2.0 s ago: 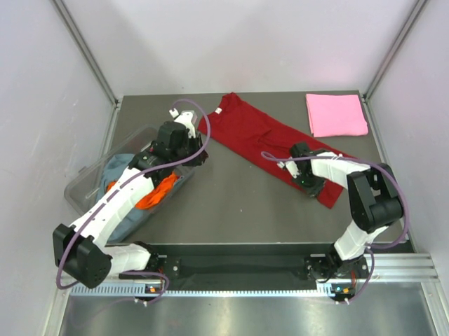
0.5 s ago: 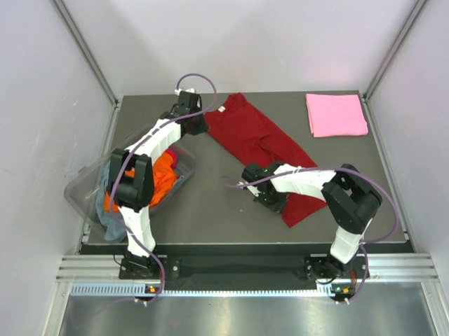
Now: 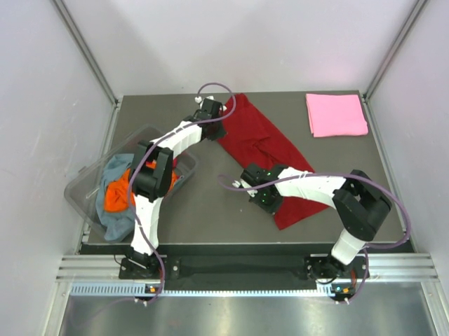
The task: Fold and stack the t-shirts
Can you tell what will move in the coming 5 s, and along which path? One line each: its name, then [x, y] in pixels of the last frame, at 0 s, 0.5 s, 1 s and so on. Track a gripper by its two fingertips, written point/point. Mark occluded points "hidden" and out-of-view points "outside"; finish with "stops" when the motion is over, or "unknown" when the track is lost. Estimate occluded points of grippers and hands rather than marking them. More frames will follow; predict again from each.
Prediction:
dark red t-shirt: [269, 160] [269, 160] [267, 161] [264, 163] [263, 164] [263, 164] [263, 164] [263, 164] [261, 163] [257, 161] [255, 160]
robot's left gripper: [222, 136]/[222, 136] [221, 134]/[221, 134] [216, 129]/[216, 129] [211, 122]/[211, 122] [211, 120]/[212, 119] [214, 116]/[217, 115] [224, 149]/[230, 147] [221, 149]/[226, 146] [221, 145]/[221, 145] [217, 139]/[217, 139] [210, 145]/[215, 144]
robot's right gripper: [273, 212]/[273, 212] [271, 212]/[271, 212] [268, 214]/[268, 214] [264, 215]/[264, 215] [251, 211]/[255, 208] [271, 191]/[277, 189] [287, 182]/[293, 181] [285, 181]/[291, 180] [285, 180]/[291, 179] [297, 196]/[303, 195] [302, 197]/[308, 198]

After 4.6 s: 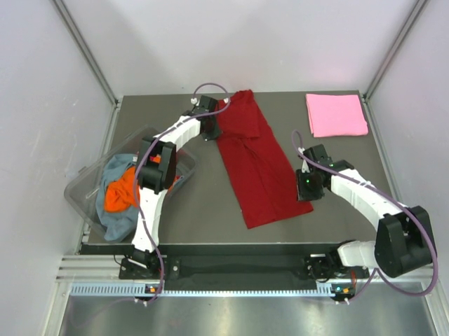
dark red t-shirt: [255, 160] [255, 160] [255, 160] [255, 160] [255, 160] [253, 163] [247, 170] [244, 172] stops
robot's left gripper: [216, 138]/[216, 138] [218, 149]/[223, 147] [234, 205]/[240, 205] [241, 217]/[247, 217] [242, 222]/[249, 221] [246, 223]/[246, 223] [226, 235]/[226, 235] [211, 238]/[214, 237] [212, 238]/[218, 238] [212, 242]/[217, 242] [212, 243]/[217, 243]
robot's right gripper: [299, 200]/[304, 199] [306, 197]/[309, 197] [305, 206]/[305, 206] [304, 205]/[305, 205] [301, 190]/[304, 191] [302, 189]/[305, 190] [298, 209]/[299, 210] [283, 220]/[287, 221] [281, 232]/[285, 233] [282, 237]/[286, 238] [282, 239]/[283, 239]

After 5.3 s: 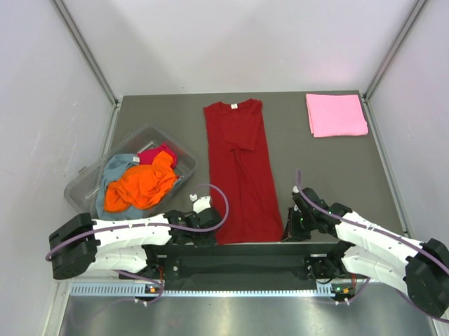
dark red t-shirt: [242, 174] [241, 171] [240, 157] [239, 147] [239, 144] stops
robot's left gripper: [215, 243]/[215, 243] [221, 234]/[221, 234] [216, 192]/[216, 192] [216, 153]/[216, 153] [213, 147]/[213, 147] [209, 145]/[209, 145] [210, 140]/[210, 140] [205, 135]/[211, 133] [216, 149]/[223, 148] [213, 169]/[220, 169] [213, 171]/[220, 171]
robot's right gripper: [282, 239]/[282, 239] [278, 225]/[278, 225] [264, 191]/[264, 191] [263, 154]/[263, 154] [263, 146]/[263, 146] [262, 138]/[262, 138] [263, 136]/[263, 136] [261, 128]/[266, 129] [273, 149]/[279, 150] [273, 160]/[279, 160] [269, 172]/[274, 173]

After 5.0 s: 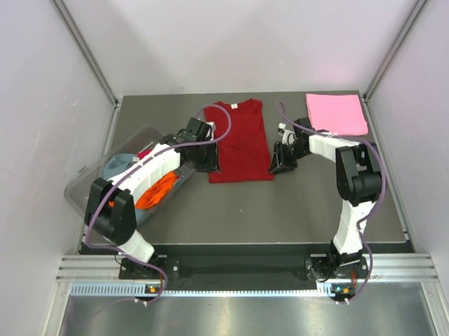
dark red t-shirt: [239, 141] [245, 151] [254, 162] [254, 162] [254, 162] [254, 162] [254, 162] [254, 161] [254, 160] stops
robot's left gripper: [213, 171]/[220, 171] [210, 183]/[216, 183] [219, 194]/[225, 194] [224, 198]/[230, 198] [226, 199]/[227, 199] [224, 179]/[231, 178] [224, 161]/[228, 160] [222, 158]/[226, 158] [220, 157]/[224, 157] [220, 156]/[224, 156] [219, 154]/[224, 153]
robot's right gripper: [269, 173]/[273, 173] [278, 188]/[278, 188] [286, 200]/[289, 200] [284, 163]/[290, 164] [280, 155]/[285, 156] [279, 154]/[283, 155] [278, 155]/[282, 155] [279, 154]/[279, 154] [281, 153]/[281, 153] [282, 148]/[282, 148] [282, 145]/[282, 145]

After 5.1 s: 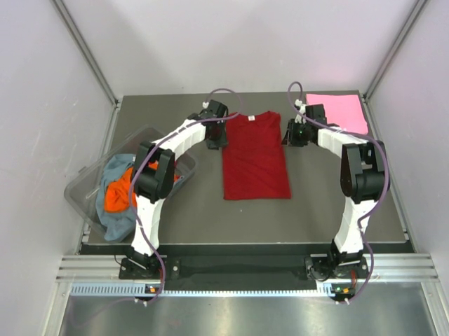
dark red t-shirt: [255, 156] [255, 156] [255, 156] [255, 156] [255, 156] [255, 156] [255, 156] [255, 159] [256, 166] [257, 172] [255, 165]
robot's left gripper: [218, 149]/[224, 148] [228, 153]/[234, 152] [223, 155]/[228, 154] [224, 149]/[231, 147] [218, 189]/[226, 188] [221, 198]/[229, 196] [226, 198]/[226, 198] [226, 200]/[226, 200] [227, 204]/[227, 204] [233, 210]/[233, 210] [230, 185]/[230, 185]
robot's right gripper: [282, 144]/[285, 144] [279, 138]/[282, 139] [273, 157]/[275, 157] [280, 148]/[285, 149] [287, 186]/[295, 188] [284, 192]/[292, 196] [286, 193]/[292, 196] [290, 195]/[290, 195] [298, 198]/[298, 198] [305, 197]/[305, 197] [298, 167]/[298, 167]

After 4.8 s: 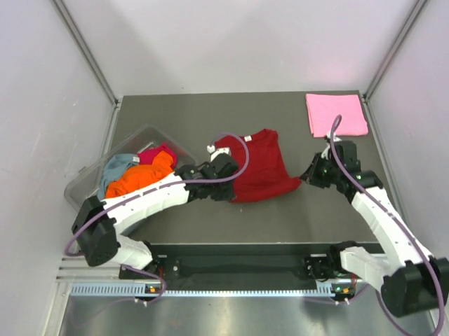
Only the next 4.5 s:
dark red t-shirt: [256, 168] [254, 159] [251, 153] [250, 148] stops
robot's left gripper: [232, 196]/[232, 196] [225, 152]/[225, 152] [221, 134]/[221, 134] [218, 136]/[218, 136] [224, 125]/[225, 125] [222, 124]/[226, 123] [223, 125]/[229, 124] [223, 128]/[229, 128] [225, 130]/[231, 130] [226, 130]/[226, 130]
robot's right gripper: [302, 177]/[302, 177] [286, 140]/[286, 140] [274, 125]/[274, 125] [272, 122]/[272, 122] [280, 120]/[280, 120] stops

